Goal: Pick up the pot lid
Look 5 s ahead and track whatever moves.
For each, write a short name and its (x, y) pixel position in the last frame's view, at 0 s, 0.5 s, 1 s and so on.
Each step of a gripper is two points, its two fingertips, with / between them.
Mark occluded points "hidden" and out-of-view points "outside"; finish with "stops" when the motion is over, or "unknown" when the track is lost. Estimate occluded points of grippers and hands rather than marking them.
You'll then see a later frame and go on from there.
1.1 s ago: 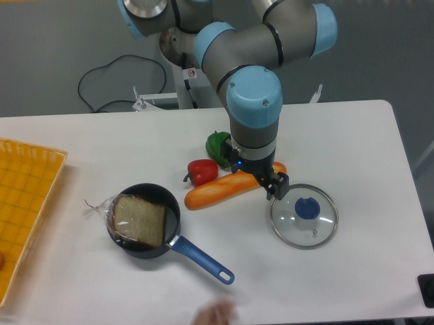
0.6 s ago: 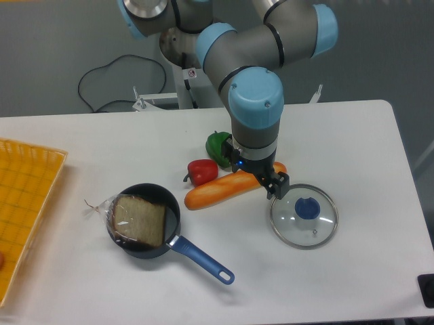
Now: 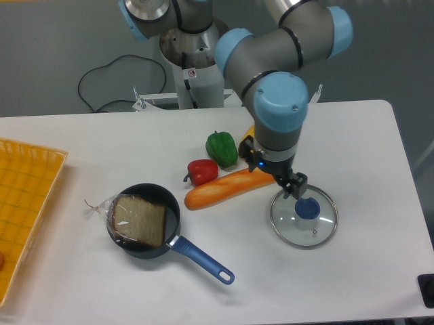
gripper: (285, 194)/(253, 170) (303, 198)/(273, 172) (319, 199)/(288, 177) (323, 198)/(287, 186) (328, 202)/(291, 194) (324, 208)/(287, 200) (326, 212)/(290, 204) (330, 211)/(294, 204) (326, 212)/(292, 204) stops

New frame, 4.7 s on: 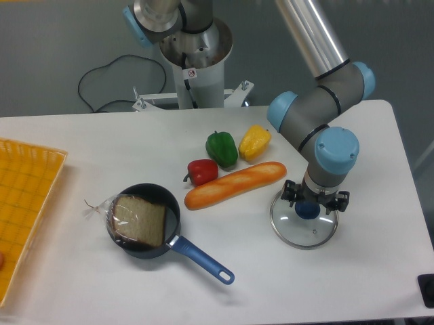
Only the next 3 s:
glass pot lid with blue knob: (304, 216) (305, 217) (305, 218) (305, 218) (306, 217) (301, 212) (293, 202)
gripper: (326, 211)/(293, 204) (324, 212)/(294, 206) (323, 213)/(295, 208) (318, 214)/(297, 209) (318, 213)/(298, 208) (314, 208)/(294, 203) (304, 197)/(283, 190)

